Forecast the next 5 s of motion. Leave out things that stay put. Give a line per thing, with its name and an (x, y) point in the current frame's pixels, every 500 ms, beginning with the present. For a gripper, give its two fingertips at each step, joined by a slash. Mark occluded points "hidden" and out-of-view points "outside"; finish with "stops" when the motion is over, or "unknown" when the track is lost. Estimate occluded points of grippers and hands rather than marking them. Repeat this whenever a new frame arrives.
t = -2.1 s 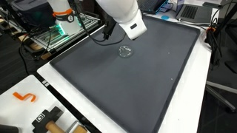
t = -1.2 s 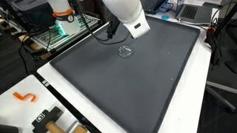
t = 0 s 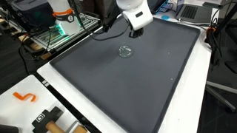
thin wooden stick: (137, 37) (136, 35) (135, 30) (133, 29) (132, 31) (131, 35) (130, 38) (131, 43) (131, 44) stops
gripper: (138, 36)/(139, 34) (135, 33)/(136, 31) (134, 27)/(135, 25) (132, 25)/(133, 23) (132, 26)/(133, 25) (131, 32)/(132, 31) (131, 36)/(132, 35) (132, 41)/(132, 40) (131, 43)/(132, 42) stops

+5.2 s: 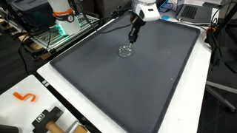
thin wooden stick: (130, 45) (132, 43) (135, 38) (138, 35) (141, 33) (142, 32) (143, 34) (143, 35) (143, 37) (143, 38) (143, 39)
gripper: (131, 43)/(132, 42) (133, 41)/(134, 39) (135, 35)/(136, 34) (138, 32)/(139, 31) (142, 29)/(143, 28) (143, 29)/(144, 28) (145, 30)/(146, 29) (145, 31)/(146, 31) (145, 34)/(145, 33) stops

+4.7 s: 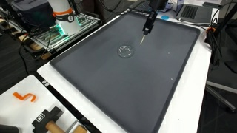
thin wooden stick: (143, 38) (143, 39) (143, 40) (142, 42) (140, 43) (137, 42) (134, 41) (130, 42) stops
gripper: (145, 35)/(146, 34) (145, 35)/(146, 35) (145, 37)/(146, 36) (144, 38)/(145, 37) (141, 40)/(142, 39) (137, 40)/(138, 39) (133, 40)/(134, 38) (129, 41)/(130, 39) (127, 42)/(128, 40) (127, 42)/(128, 40) (128, 41)/(130, 39)

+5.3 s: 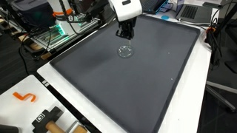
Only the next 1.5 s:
thin wooden stick: (130, 41) (130, 36) (130, 31) (130, 27)
gripper: (128, 39)/(130, 37) (130, 34)/(131, 32) (130, 27)/(132, 26) (130, 23)/(132, 22)

